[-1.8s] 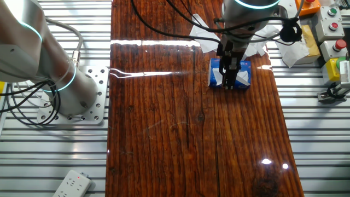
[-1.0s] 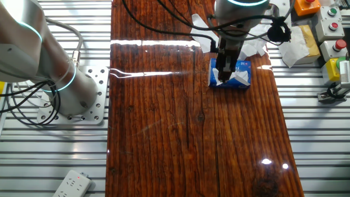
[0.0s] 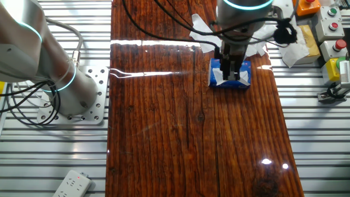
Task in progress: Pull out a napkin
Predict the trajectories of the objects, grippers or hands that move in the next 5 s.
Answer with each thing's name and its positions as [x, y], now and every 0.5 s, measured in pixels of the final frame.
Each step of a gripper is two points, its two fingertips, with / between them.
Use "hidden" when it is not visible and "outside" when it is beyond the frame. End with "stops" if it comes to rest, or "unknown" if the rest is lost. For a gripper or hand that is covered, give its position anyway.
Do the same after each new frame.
gripper: [227, 78]/[227, 78] [234, 82]/[234, 82] [238, 82]/[238, 85] [242, 77]/[243, 89] [249, 77]/[250, 89] [253, 72]/[255, 89] [256, 71]/[257, 89] [254, 65]/[254, 87] [252, 63]/[251, 86] [247, 68]/[247, 84] [248, 67]/[247, 83]

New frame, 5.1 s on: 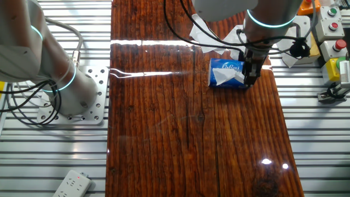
gripper: [248, 67]/[247, 83] [247, 67]/[247, 83] [244, 64]/[242, 79] [242, 65]/[242, 75] [247, 62]/[247, 71] [249, 59]/[250, 68] [248, 55]/[248, 65] [241, 61]/[241, 66] [233, 66]/[232, 71] [231, 68]/[230, 73] [230, 69]/[230, 75]

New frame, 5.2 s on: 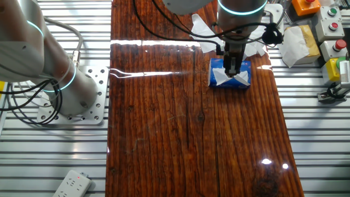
gripper: [232, 71]/[232, 76] [235, 73]/[235, 79] [236, 71]/[236, 82] [237, 72]/[236, 82] [237, 72]/[236, 82] [237, 73]/[236, 82] [237, 75]/[237, 80] [239, 74]/[238, 83] [237, 75]/[236, 85] [238, 75]/[237, 85] [238, 77]/[237, 82]

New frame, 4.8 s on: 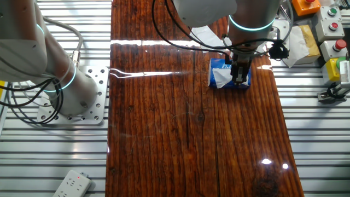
white paper napkin: [230, 78] [230, 78] [230, 77] [231, 74] [232, 73] [234, 70] [234, 71] [235, 71] [236, 70] [237, 68] [237, 67]
gripper: [238, 75]/[237, 84] [238, 77]/[237, 82] [239, 78]/[239, 78] [241, 76]/[241, 76] [243, 73]/[243, 73] [245, 70]/[245, 70] [246, 67]/[246, 67] [247, 65]/[247, 65] [247, 63]/[247, 63] [248, 60]/[248, 60] [248, 58]/[248, 58]

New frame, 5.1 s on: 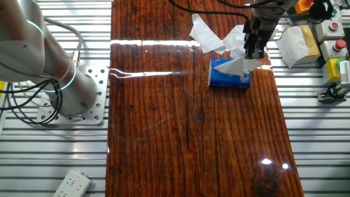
white paper napkin: [237, 66] [238, 65] [238, 64] [238, 64] [237, 63] [235, 63] [233, 64] [232, 63] [231, 62] [229, 61] [226, 62]
gripper: [248, 57]/[248, 57] [248, 55]/[248, 55] [247, 53]/[247, 53] [247, 51]/[247, 51] [246, 49]/[246, 49] [242, 47]/[242, 47] [241, 44]/[241, 44] [239, 43]/[239, 43] stops

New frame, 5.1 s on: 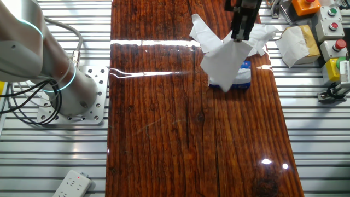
white paper napkin: [226, 62] [228, 63] [232, 62] [236, 58] [239, 55] [239, 56] [238, 55] [238, 54] [236, 55] [235, 55] [234, 56]
gripper: [237, 40]/[237, 40] [240, 41]/[240, 41] [245, 39]/[245, 39] [250, 36]/[250, 36] [253, 30]/[253, 30] [253, 33]/[253, 33] [251, 31]/[251, 31] [250, 33]/[250, 33] [247, 36]/[247, 36] stops

